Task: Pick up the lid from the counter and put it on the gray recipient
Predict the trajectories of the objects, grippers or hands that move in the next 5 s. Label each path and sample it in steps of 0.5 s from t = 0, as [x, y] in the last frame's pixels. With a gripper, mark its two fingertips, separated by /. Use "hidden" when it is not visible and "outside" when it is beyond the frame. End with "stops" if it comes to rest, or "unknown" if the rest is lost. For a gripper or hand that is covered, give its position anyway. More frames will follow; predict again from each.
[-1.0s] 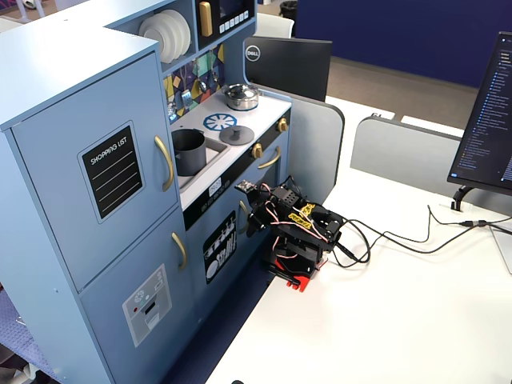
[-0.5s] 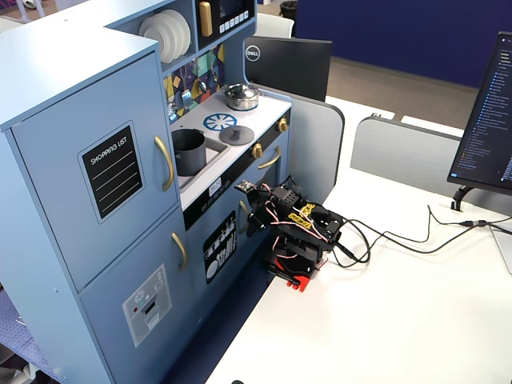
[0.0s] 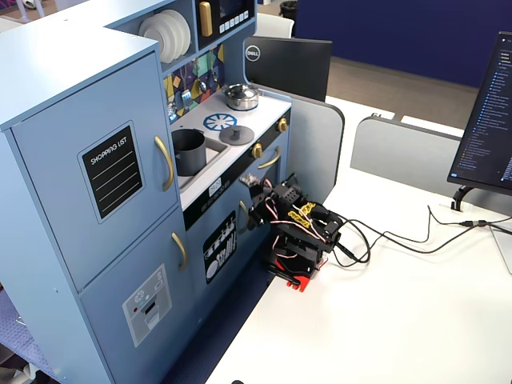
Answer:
gray pot lid: [237, 135] [237, 135] [237, 135] [237, 136] [237, 136] [236, 135] [230, 123] [219, 120] [205, 126] [192, 132] [188, 136]
black robot gripper: [246, 230]/[248, 228] [243, 166]/[247, 163] [235, 146]/[240, 143] [230, 138]/[239, 134] [226, 136]/[239, 132] [229, 135]/[236, 131] [225, 121]/[230, 118] [213, 118]/[218, 115] [199, 124]/[203, 121] [184, 131]/[188, 127] [180, 135]/[184, 131]

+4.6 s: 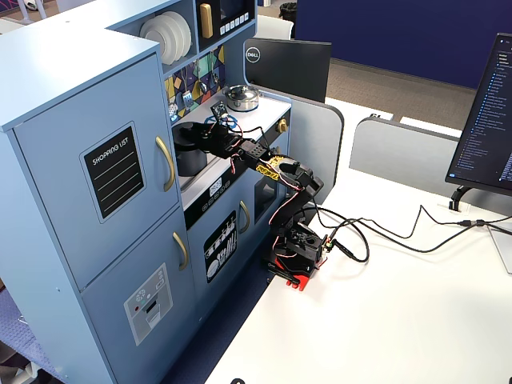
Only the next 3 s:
black robot gripper: [181, 132]/[185, 128] [179, 135]/[183, 131] [177, 139]/[184, 133] [199, 160]/[207, 150] [231, 193]/[237, 185] [241, 229]/[247, 226] [247, 237]/[250, 234]

